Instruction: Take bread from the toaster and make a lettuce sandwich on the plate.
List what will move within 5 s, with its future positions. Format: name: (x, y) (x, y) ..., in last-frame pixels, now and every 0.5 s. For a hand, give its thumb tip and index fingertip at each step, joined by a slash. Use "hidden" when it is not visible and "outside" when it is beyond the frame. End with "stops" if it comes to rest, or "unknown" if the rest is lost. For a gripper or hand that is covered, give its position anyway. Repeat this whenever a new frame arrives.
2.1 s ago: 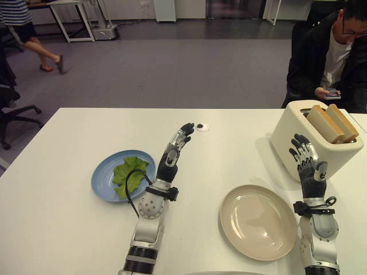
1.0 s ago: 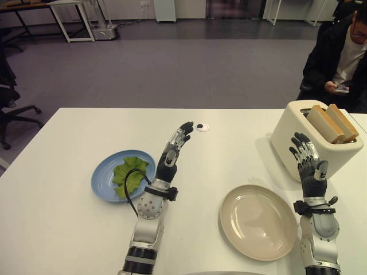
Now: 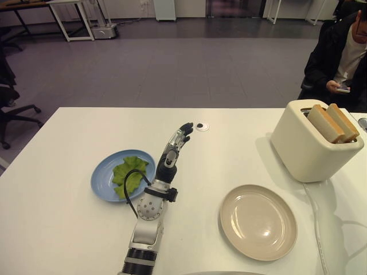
bread slice: (340, 126) (349, 92) (357, 57) (338, 84) (265, 234) (266, 226) (272, 229) (269, 220) stops
green lettuce leaf: (129, 176) (129, 176) (129, 176) (129, 176) (129, 176) (129, 176) (129, 176) (129, 175) (131, 170) (156, 169) (264, 199)
beige plate: (259, 222) (259, 222) (259, 222) (259, 222) (259, 222) (260, 224) (269, 232) (272, 223) stops
blue plate: (123, 176) (123, 176) (123, 176) (123, 176) (123, 176) (123, 176) (123, 176) (122, 175) (119, 171) stops
left robot hand: (172, 153)/(189, 124) (172, 153)/(189, 124) (171, 153)/(188, 123) (171, 153)/(188, 123) (171, 152)/(189, 123) (170, 152)/(188, 122) (169, 152)/(187, 120) (141, 165)/(134, 138) (134, 177)/(132, 156) (156, 169)/(162, 148) (259, 195)/(275, 174)
right robot hand: (360, 121)/(366, 110) outside outside outside (278, 225)/(248, 199) (276, 214)/(255, 192) (276, 214)/(259, 195) (350, 140)/(290, 119) (366, 132)/(317, 93) (361, 128)/(322, 92) (333, 116)/(343, 95)

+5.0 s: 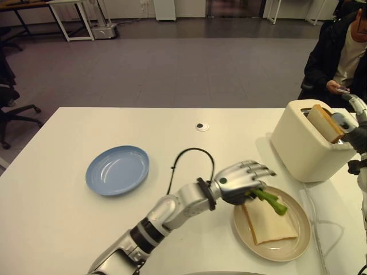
bread slice: (269, 220) (269, 220) (269, 220) (269, 220) (267, 218) (264, 211) (265, 205) (264, 205) (263, 205) (233, 153) (230, 139)
bread slice: (324, 127) (324, 124) (321, 103) (295, 154) (268, 211) (261, 200) (259, 194) (259, 192) (256, 191) (228, 150) (225, 137)
green lettuce leaf: (264, 199) (260, 224) (259, 227) (258, 228) (255, 225) (253, 217) (254, 213) (253, 212) (252, 212) (232, 162) (229, 148)
beige plate: (272, 223) (272, 223) (272, 223) (272, 223) (270, 221) (268, 213) (268, 207) (267, 207) (266, 207) (236, 156) (231, 142)
left robot hand: (259, 195)/(275, 174) (284, 232)/(304, 188) (256, 194)/(266, 135) (243, 203)/(257, 142) (251, 249)/(276, 198) (249, 261)/(269, 224) (256, 250)/(282, 211) (268, 237)/(314, 189) (237, 248)/(243, 247) (223, 188)/(226, 182) (231, 155)/(230, 133)
right robot hand: (333, 116)/(343, 95) (323, 126)/(340, 102) (331, 104)/(347, 84) (305, 146)/(304, 131) (270, 198)/(256, 184) (288, 164)/(261, 152) (318, 130)/(276, 124) (300, 155)/(284, 156) (307, 271)/(299, 268) (250, 199)/(247, 189) (245, 155)/(246, 131)

